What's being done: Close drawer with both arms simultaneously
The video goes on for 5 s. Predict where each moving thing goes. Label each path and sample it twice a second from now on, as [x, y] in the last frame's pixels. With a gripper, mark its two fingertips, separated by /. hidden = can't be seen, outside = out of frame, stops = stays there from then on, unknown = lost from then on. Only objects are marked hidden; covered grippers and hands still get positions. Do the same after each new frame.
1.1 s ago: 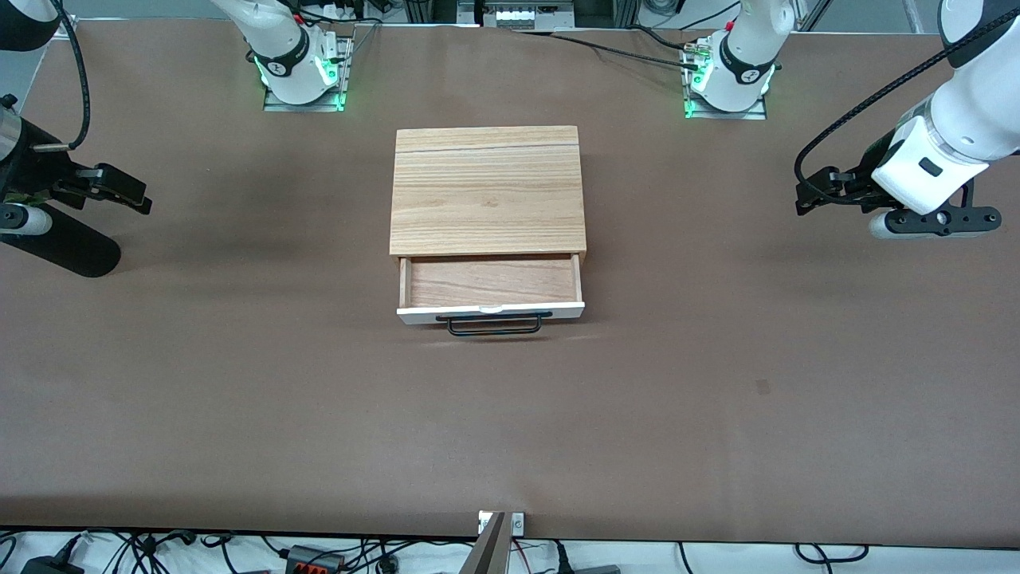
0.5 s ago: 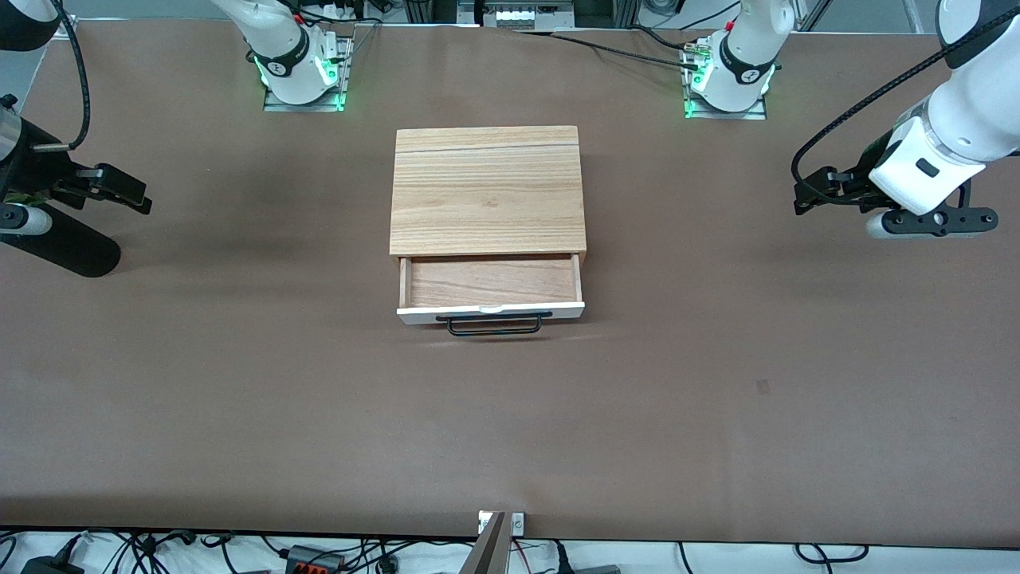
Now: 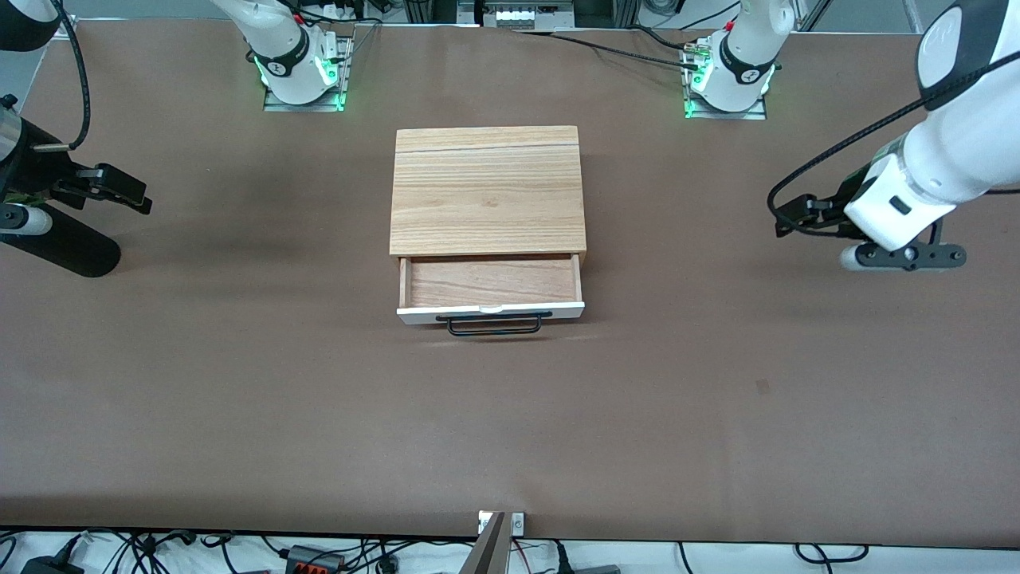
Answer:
wooden drawer with white front: [491, 265] [491, 265] [491, 265] [491, 265] [491, 265] [491, 265] [491, 263] [491, 261] [490, 248] [489, 231] [489, 219]
robot's left gripper: [777, 232]/[836, 233] [702, 272]/[755, 279] [676, 298]/[727, 306] [674, 298]/[725, 306] [666, 315]/[716, 322] [635, 338]/[683, 347] [594, 341]/[639, 350] [571, 332]/[615, 344] [562, 315]/[605, 327] [557, 287]/[598, 298] [555, 275]/[595, 286]
robot's right gripper: [86, 203]/[146, 208] [86, 203]/[146, 208] [86, 203]/[147, 208] [107, 209]/[167, 212] [205, 268]/[261, 262] [285, 331]/[335, 328] [367, 348]/[413, 345] [385, 338]/[430, 333] [377, 320]/[423, 316] [371, 297]/[416, 294] [367, 285]/[412, 282]

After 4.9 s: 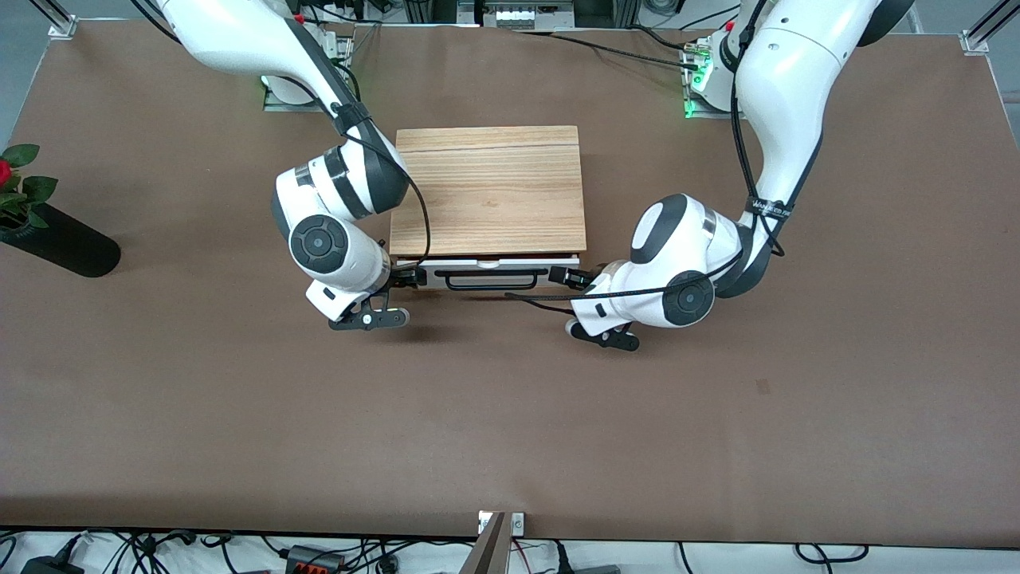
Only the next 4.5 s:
robot's left gripper: [554, 276]/[595, 287] [555, 268]/[595, 278] [557, 273]/[597, 282] [610, 315]/[651, 321] [746, 316]/[796, 317] [828, 267]/[886, 267] [821, 226]/[882, 225] [800, 192]/[862, 189] [823, 208]/[883, 201] [820, 209]/[880, 203]
robot's right gripper: [367, 286]/[412, 283] [363, 278]/[408, 275] [358, 278]/[404, 275] [288, 295]/[342, 296] [135, 248]/[199, 255] [74, 240]/[138, 240] [89, 220]/[150, 219] [73, 197]/[133, 199] stops

